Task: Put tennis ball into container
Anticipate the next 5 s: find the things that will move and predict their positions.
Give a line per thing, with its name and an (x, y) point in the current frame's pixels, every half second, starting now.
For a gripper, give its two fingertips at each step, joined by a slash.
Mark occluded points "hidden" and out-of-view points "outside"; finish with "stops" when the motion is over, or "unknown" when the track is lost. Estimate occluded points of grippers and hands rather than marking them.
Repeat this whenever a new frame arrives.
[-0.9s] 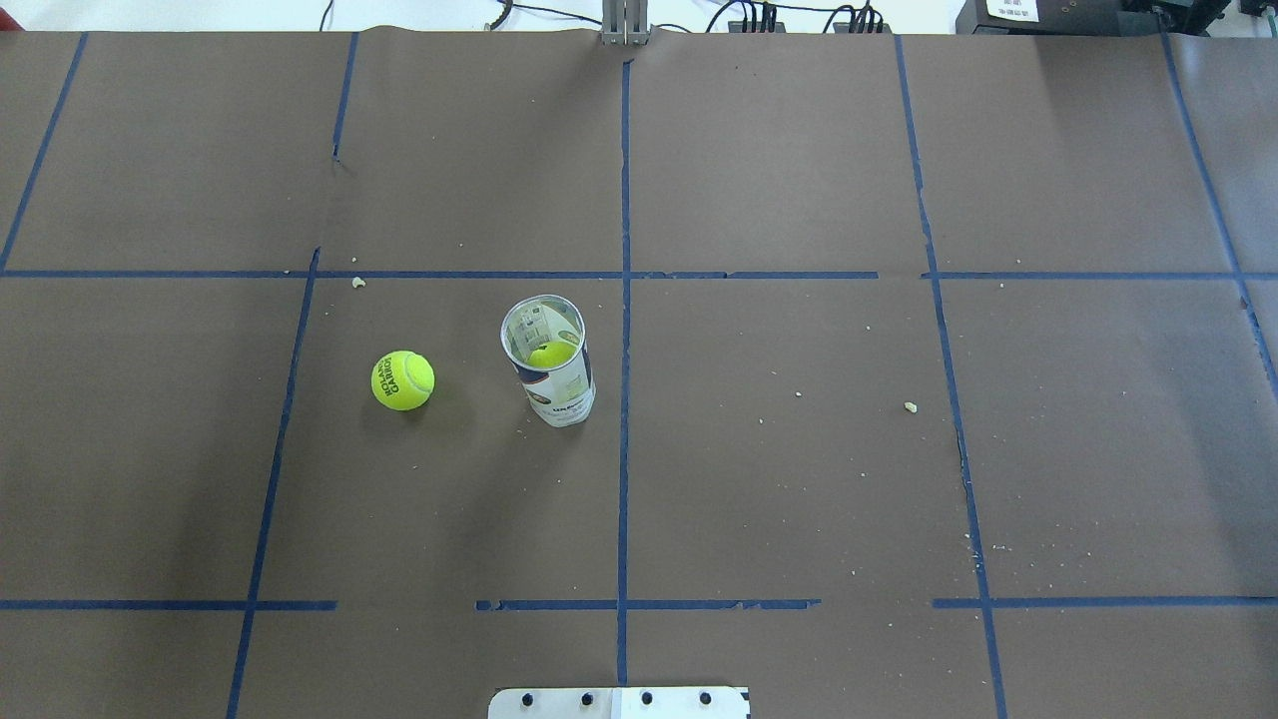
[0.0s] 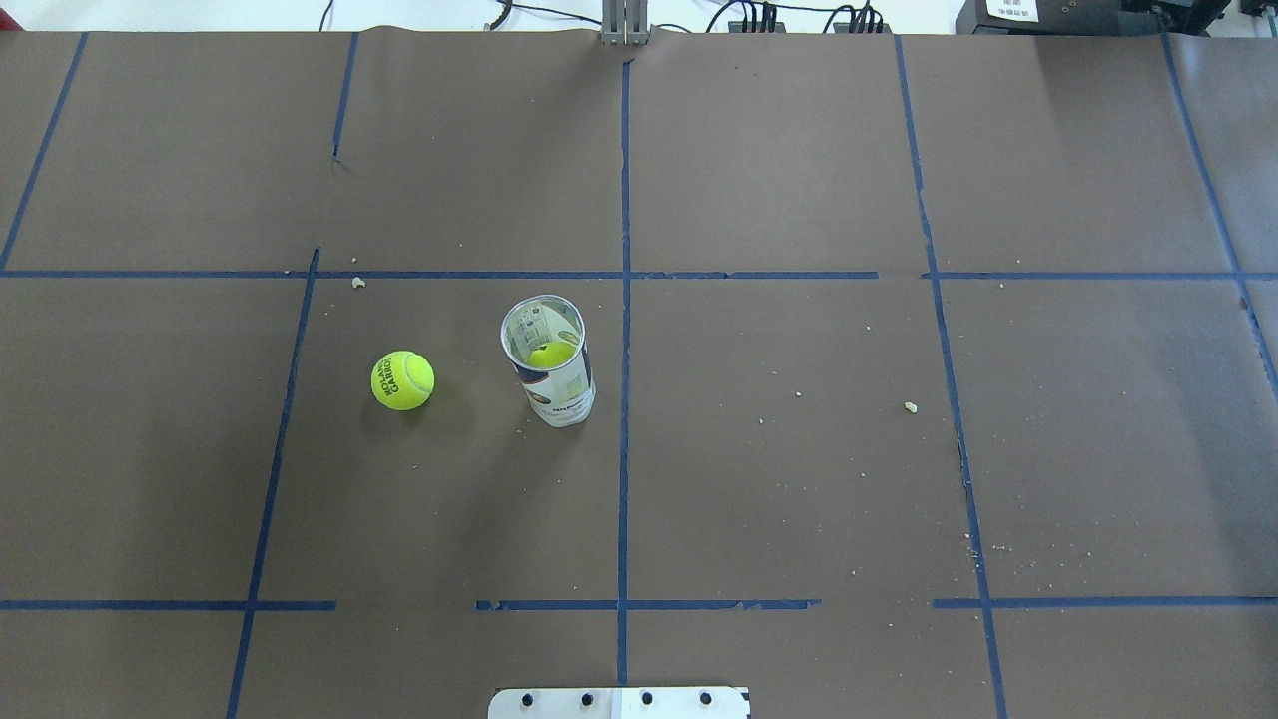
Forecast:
yellow tennis ball: (403, 379) (403, 379) (403, 379) (403, 379) (403, 379) (403, 379) (403, 379) (403, 373) (345, 309) (387, 288) (473, 288)
robot's left gripper: outside outside/(77, 195) (230, 246)/(308, 257) (329, 330)/(407, 335) (343, 349)/(417, 353) (356, 375)/(428, 381) (368, 382)/(438, 389) (380, 377)/(431, 382) (323, 318)/(381, 323) (308, 277)/(379, 276) (438, 297)/(509, 288)

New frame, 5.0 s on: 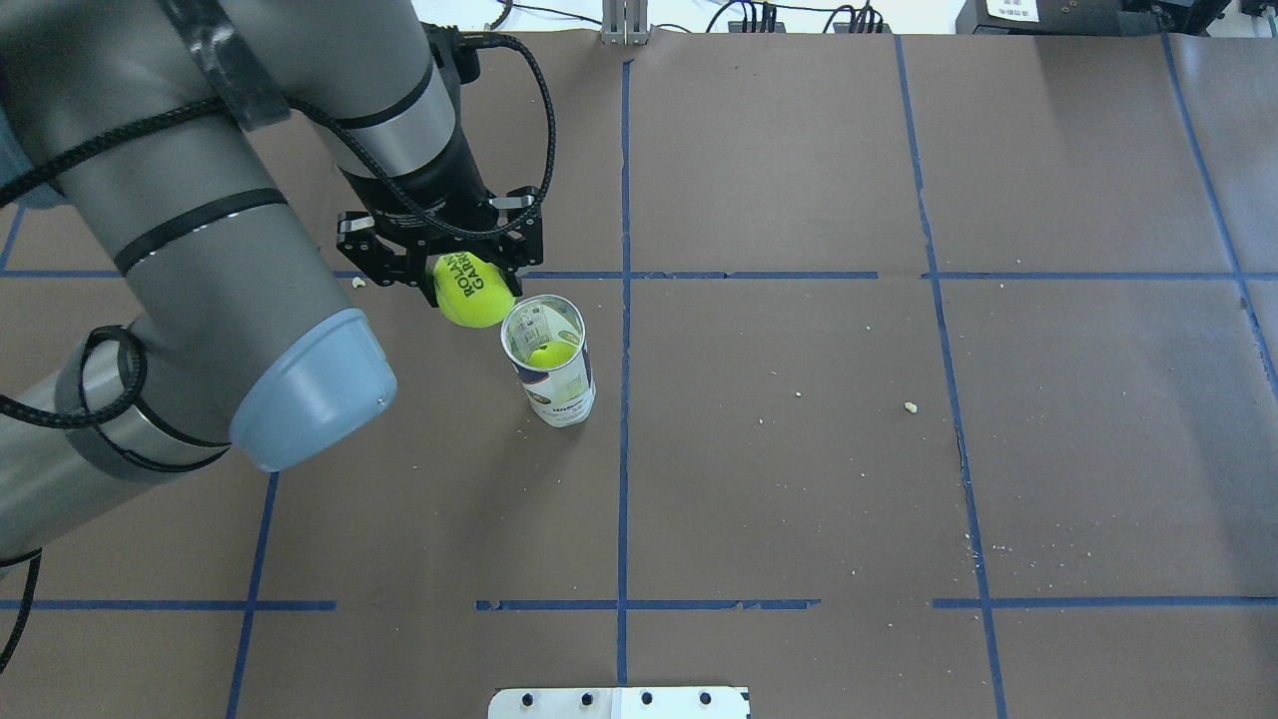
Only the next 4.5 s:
yellow tennis ball: (473, 288) (510, 299) (534, 319) (543, 335) stops
robot's left gripper: (438, 297)/(509, 288) (489, 313)/(557, 302) (491, 314)/(564, 303) (477, 310)/(575, 297) (374, 244)/(470, 249) (138, 128)/(223, 157) outside outside outside outside

